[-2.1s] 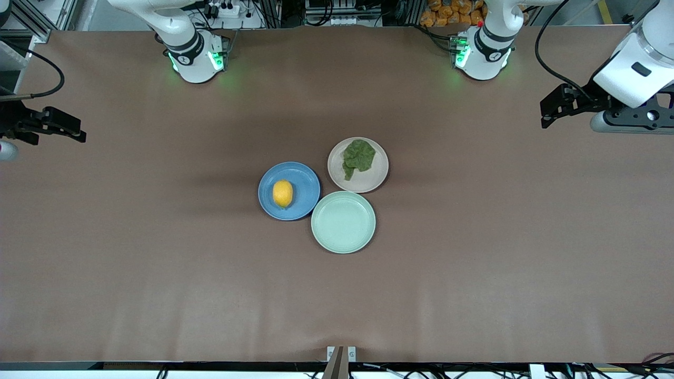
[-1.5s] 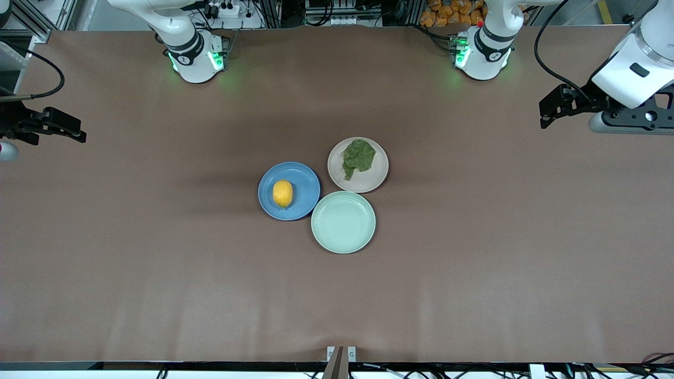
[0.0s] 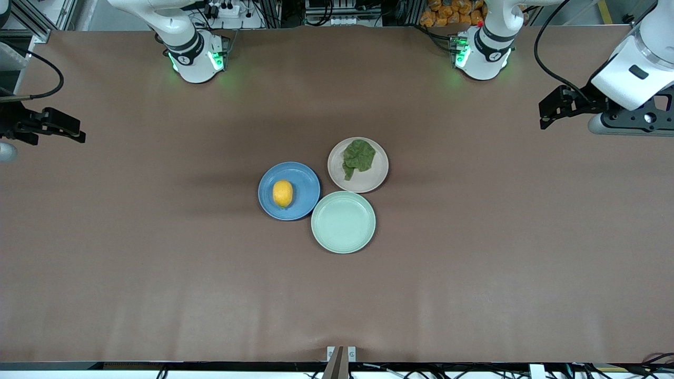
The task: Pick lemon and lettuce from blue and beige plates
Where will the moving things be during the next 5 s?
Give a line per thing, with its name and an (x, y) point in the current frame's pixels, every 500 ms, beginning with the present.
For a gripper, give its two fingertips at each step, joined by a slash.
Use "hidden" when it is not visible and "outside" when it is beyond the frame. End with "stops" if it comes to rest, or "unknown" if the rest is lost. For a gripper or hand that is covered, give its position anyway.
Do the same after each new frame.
robot's left gripper: (543, 126)/(590, 128) (543, 127)/(590, 128) (541, 127)/(587, 129) (540, 127)/(586, 129) (539, 127)/(586, 130) (534, 129)/(580, 132) (481, 135)/(523, 143) (428, 145)/(466, 150) (375, 152)/(409, 153) (355, 161)/(386, 163) (339, 159)/(367, 163)
robot's right gripper: (39, 141)/(83, 138) (39, 141)/(82, 139) (39, 140)/(82, 139) (37, 140)/(80, 139) (35, 140)/(78, 139) (35, 140)/(78, 139) (35, 140)/(78, 139) (35, 140)/(78, 139) (40, 143)/(82, 141) (74, 163)/(112, 159) (122, 180)/(158, 179)

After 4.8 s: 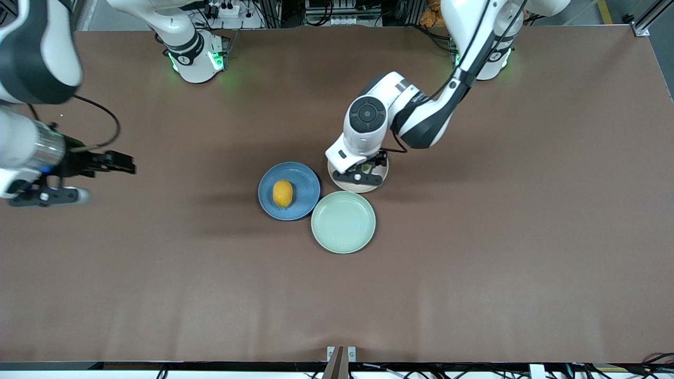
yellow lemon: (282, 194) (282, 194) (282, 194) (282, 194) (282, 194) (282, 194) (282, 194) (282, 194) (282, 195) (281, 199) (261, 205)
green lettuce leaf: (358, 158) (358, 158) (358, 158) (358, 158) (358, 158) (358, 158) (361, 163) (365, 169) (366, 172) hidden hidden
robot's left gripper: (343, 161)/(372, 164) (338, 157)/(365, 162) (342, 154)/(367, 159) (342, 154)/(367, 159) (343, 155)/(368, 159) (349, 157)/(362, 159) (355, 159)/(356, 159) (353, 166)/(354, 166) (383, 185)/(385, 185) (416, 202)/(417, 202) (458, 219)/(459, 219)
robot's right gripper: (97, 173)/(134, 170) (154, 186)/(187, 186) (194, 190)/(225, 192) (225, 186)/(255, 187) (245, 184)/(274, 184) (258, 188)/(286, 188) (266, 191)/(293, 191) (273, 192)/(300, 193) (277, 194)/(298, 195) (276, 193)/(293, 194) (255, 198)/(273, 199)

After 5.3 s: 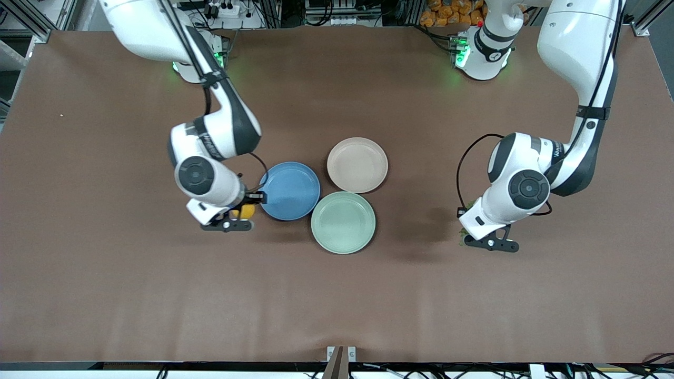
yellow lemon: (244, 210) (200, 215) (168, 210) (136, 205) (123, 201) (136, 197) (148, 196) (156, 198) (163, 199) stops
robot's left gripper: (472, 222)/(474, 222) (479, 222)/(481, 223) (485, 223)/(491, 223) (469, 225)/(496, 228) (470, 214)/(500, 214) (481, 193)/(511, 192) (481, 178)/(511, 176) (486, 181)/(517, 179) (495, 175)/(529, 173) (503, 169)/(540, 168) (517, 160)/(558, 159)
robot's right gripper: (236, 202)/(255, 202) (196, 208)/(215, 207) (154, 206)/(174, 203) (126, 200)/(147, 198) (117, 192)/(138, 190) (132, 190)/(151, 188) (145, 191)/(163, 190) (154, 196)/(171, 195) (161, 199)/(177, 198) (160, 200)/(181, 197) (155, 201)/(182, 198)

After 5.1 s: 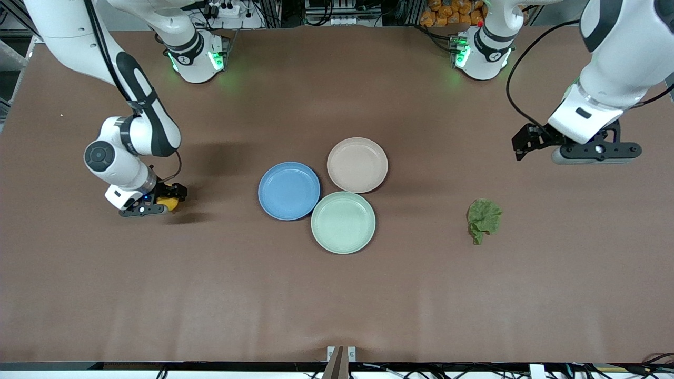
robot's left gripper: (519, 158)/(560, 157) (523, 148)/(566, 148) (516, 149)/(560, 150) (529, 137)/(575, 138) (548, 129)/(595, 129) (540, 126)/(586, 127) (536, 123)/(582, 125) (537, 123)/(584, 126) (540, 120)/(588, 123) stops
robot's right gripper: (155, 201)/(182, 198) (139, 199)/(168, 195) (107, 193)/(139, 191) (78, 173)/(113, 171) (51, 152)/(91, 151) (40, 132)/(83, 131) (35, 145)/(79, 144) (39, 150)/(82, 149) (36, 148)/(79, 147) stops

